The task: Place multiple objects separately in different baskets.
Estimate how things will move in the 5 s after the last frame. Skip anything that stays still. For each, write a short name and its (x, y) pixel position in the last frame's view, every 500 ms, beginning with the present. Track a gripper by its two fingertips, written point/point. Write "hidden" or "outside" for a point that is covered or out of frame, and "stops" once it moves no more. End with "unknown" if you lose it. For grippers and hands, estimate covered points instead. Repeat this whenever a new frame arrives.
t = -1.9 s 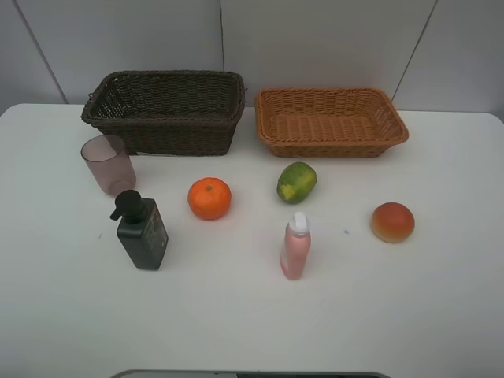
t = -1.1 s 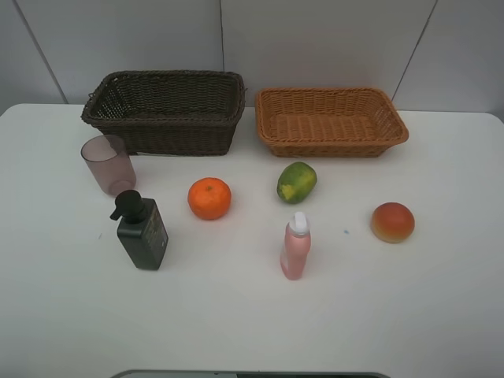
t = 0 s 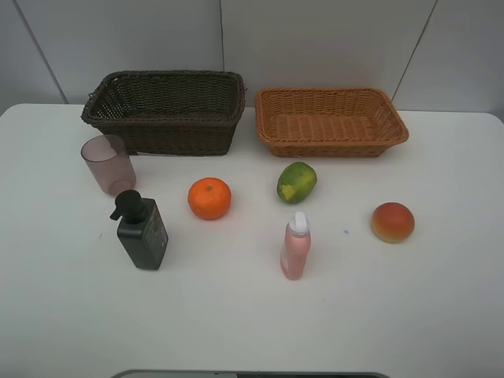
red-orange peach: (392, 222) (392, 222) (392, 222) (392, 222) (392, 222) (392, 222) (392, 222) (392, 222) (392, 223) (392, 223) (397, 189)
black robot gripper: outside outside outside (462, 134)/(502, 139) (407, 172)/(469, 176) (378, 207)/(434, 212) (367, 218)/(421, 222) (365, 226)/(417, 230) (371, 228)/(413, 229) (371, 228)/(413, 229) (374, 195)/(418, 196)

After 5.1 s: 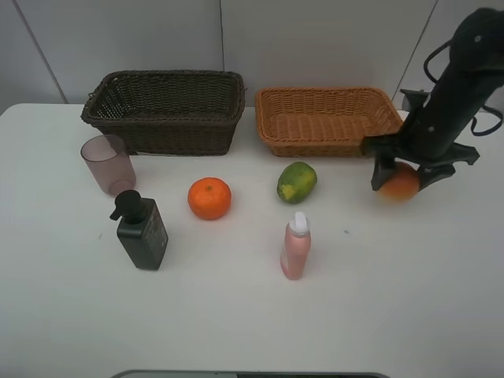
red-orange peach: (398, 182) (368, 124) (336, 101) (323, 115) (321, 120) (322, 123) (322, 124) hidden hidden hidden hidden
black robot gripper: (375, 189)/(419, 190) (348, 132)/(388, 129) (318, 110)/(354, 105) (306, 121)/(341, 118) (298, 120)/(343, 116) (287, 97)/(339, 94) (283, 109)/(341, 113) (269, 144)/(331, 152) (268, 167)/(328, 177) (266, 178)/(324, 187) (265, 188)/(319, 197)

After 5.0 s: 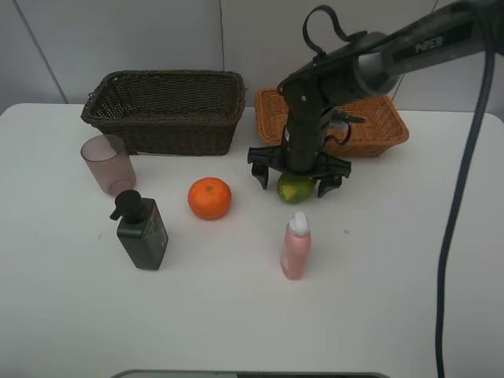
green mango: (297, 183) (294, 183) (293, 183) (302, 169) (311, 155) (311, 117) (301, 90) (292, 96) (291, 110) (293, 112) (293, 119)
black robot gripper: (265, 188)/(320, 197) (271, 189)/(314, 196) (273, 190)/(312, 195) (280, 179)/(321, 179) (287, 169)/(330, 164) (286, 129)/(329, 124) (279, 101)/(317, 97) (273, 106)/(309, 100) (274, 119)/(308, 112) (267, 120)/(314, 111) (275, 117)/(322, 106)

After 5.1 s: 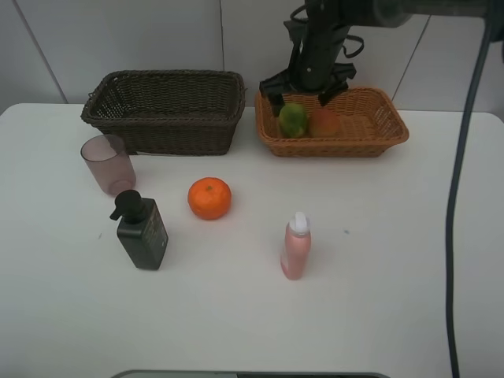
pink bottle with white cap: (295, 246) (295, 246) (295, 246) (295, 246) (295, 246) (295, 246) (298, 247) (304, 247) (298, 228) (283, 180) (268, 132)
black robot gripper: (276, 116)/(323, 106) (284, 120)/(336, 105) (284, 174)/(344, 162) (280, 200)/(342, 187) (275, 220)/(338, 207) (271, 240)/(333, 226) (277, 251)/(328, 238) (289, 250)/(320, 240) (283, 231)/(314, 220) (268, 183)/(299, 170) (253, 136)/(284, 119)

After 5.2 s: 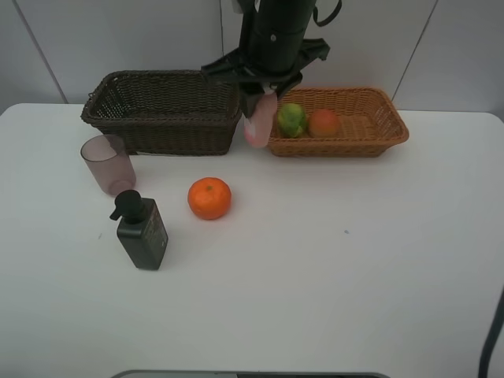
pink bottle with white cap: (262, 113) (224, 74) (209, 78) (211, 94) (211, 107) (210, 115) (209, 120) stops
black robot gripper: (247, 117)/(278, 99) (211, 74)/(239, 61) (197, 75)/(223, 67) (201, 91)/(226, 85) (199, 104)/(225, 99) (194, 107)/(230, 104) (201, 99)/(247, 99) (275, 99)/(327, 97) (402, 118)/(469, 115) outside outside

